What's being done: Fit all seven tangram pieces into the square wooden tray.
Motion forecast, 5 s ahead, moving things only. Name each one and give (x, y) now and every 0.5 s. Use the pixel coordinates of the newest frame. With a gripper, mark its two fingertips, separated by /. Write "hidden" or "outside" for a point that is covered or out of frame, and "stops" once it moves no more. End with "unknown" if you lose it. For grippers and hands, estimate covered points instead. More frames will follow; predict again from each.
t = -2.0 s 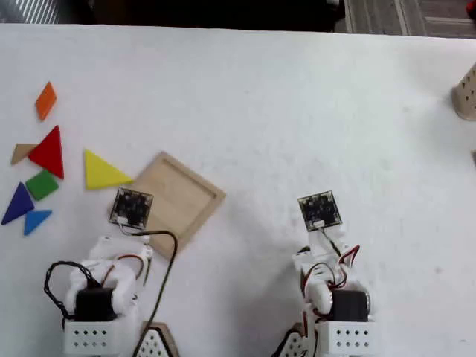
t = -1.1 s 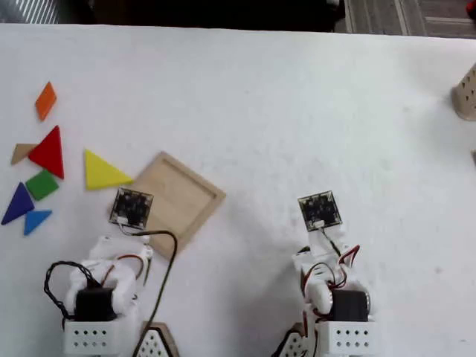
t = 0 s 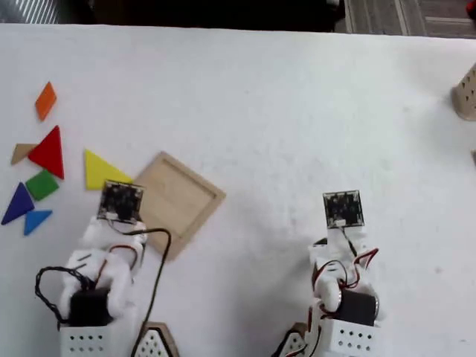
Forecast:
left gripper: (126, 234)/(113, 231) (86, 181)/(57, 210) (41, 135)/(22, 141) (43, 109)/(28, 112) (47, 107)/(33, 110) (51, 109)/(36, 112) (52, 106)/(36, 109) (58, 108)/(40, 109) (56, 110)/(40, 111) stops
right gripper: (322, 242)/(335, 242) (319, 251)/(331, 248) stops

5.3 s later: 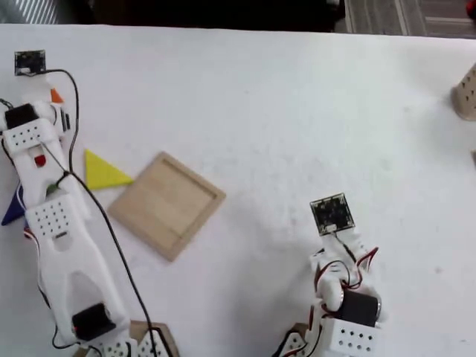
orange parallelogram: (52, 103) (52, 103) (52, 103) hidden hidden hidden (25, 182) stops
large red triangle: (49, 153) (49, 153) (49, 153) (49, 154) (50, 159) (53, 169) (58, 181) stops
small tan triangle: hidden hidden (22, 152) (22, 152) hidden hidden (15, 158) stops
green square: (42, 184) (42, 184) (42, 184) (42, 186) (41, 188) (40, 195) (37, 202) stops
dark blue triangle: (19, 205) (19, 205) (19, 205) (18, 205) (17, 206) (11, 213) (7, 214) stops
left gripper: (57, 112)/(41, 112) (55, 110)/(40, 111) (53, 110)/(41, 111) (66, 113)/(53, 113) (59, 120)/(45, 121) (49, 136)/(32, 138) (16, 147)/(5, 159) outside outside outside (15, 210)/(1, 220)

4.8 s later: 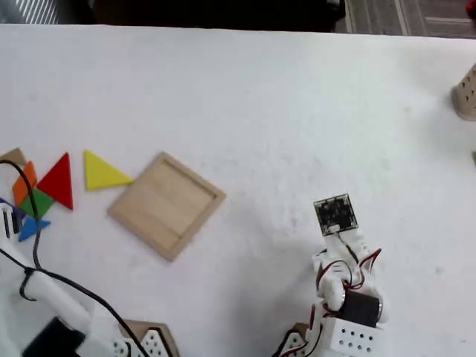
orange parallelogram: (25, 182) (25, 182) (25, 182) (25, 182) (25, 182) (26, 180) (31, 175) stops
green square: (36, 203) (36, 203) (36, 203) (39, 202) (42, 202) (44, 202) (47, 201) (53, 200) (56, 209) (57, 213) (57, 213)
dark blue triangle: (7, 213) (8, 215) (10, 216) hidden hidden hidden hidden hidden (19, 210) stops
left gripper: (15, 210)/(1, 220) (15, 209)/(1, 221) (15, 209)/(1, 221) (20, 211)/(4, 219) (26, 214)/(8, 216) (29, 214)/(10, 213) (33, 211)/(13, 209) (40, 207)/(17, 206) (40, 202)/(18, 203) (38, 198)/(20, 200) (37, 197)/(21, 199)

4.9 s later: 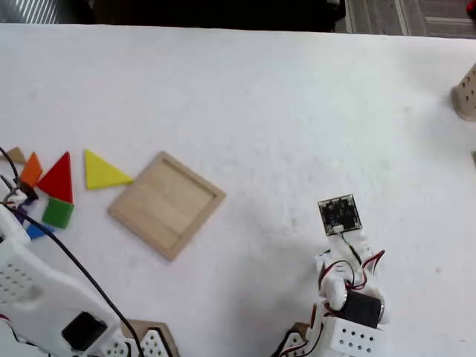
dark blue triangle: (21, 208) (26, 202) (31, 195) (36, 189) (77, 194) (118, 199) (151, 203) stops
left gripper: (36, 198)/(20, 200) (41, 193)/(25, 195) (45, 188)/(29, 189) (50, 183)/(33, 184) (94, 190)/(75, 190) (138, 197)/(117, 196) (169, 201)/(147, 200) (148, 194)/(130, 196) (100, 195)/(83, 200) (69, 203)/(52, 210) (59, 212)/(43, 219)
right gripper: (327, 251)/(339, 250) (327, 251)/(339, 250) (327, 251)/(339, 250) (327, 251)/(339, 250) (327, 251)/(339, 250) (327, 251)/(339, 250) (327, 251)/(339, 250) (327, 251)/(339, 250) (329, 247)/(341, 247) (301, 236)/(317, 236) (252, 222)/(275, 221)

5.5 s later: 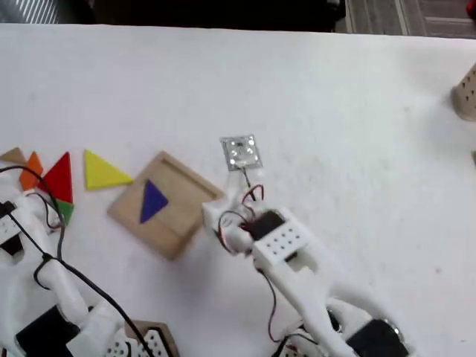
dark blue triangle: (152, 201) (152, 201) (152, 201) (187, 246) (212, 224) (221, 219) (222, 222) (222, 222) hidden hidden hidden
square wooden tray: (167, 205) (167, 205) (167, 205) (199, 235) (226, 216) (236, 210) stops
left gripper: (51, 221)/(36, 228) (55, 219)/(40, 226) (58, 219)/(44, 226) stops
right gripper: (207, 208)/(237, 207) (196, 204)/(223, 199) (203, 200)/(215, 196) (225, 204)/(236, 198) (257, 191)/(269, 189) (268, 187)/(281, 186) (264, 189)/(281, 187) (244, 195)/(263, 191) (216, 226)/(232, 216) (209, 235)/(225, 223) (210, 232)/(227, 220)

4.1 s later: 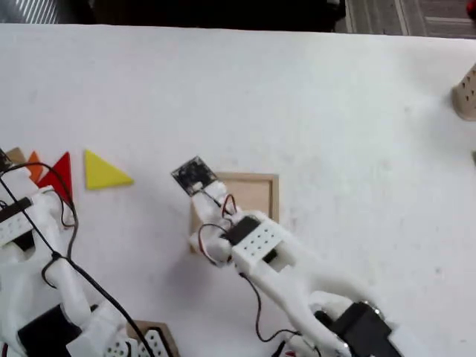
right gripper: (207, 237)/(223, 225) (209, 234)/(226, 222) (211, 230)/(229, 218) (218, 221)/(235, 210) (226, 218)/(243, 208) (230, 222)/(247, 213) (243, 209)/(259, 201) (251, 203)/(268, 196) (252, 199)/(269, 192) (235, 208)/(252, 200) (245, 202)/(261, 194)

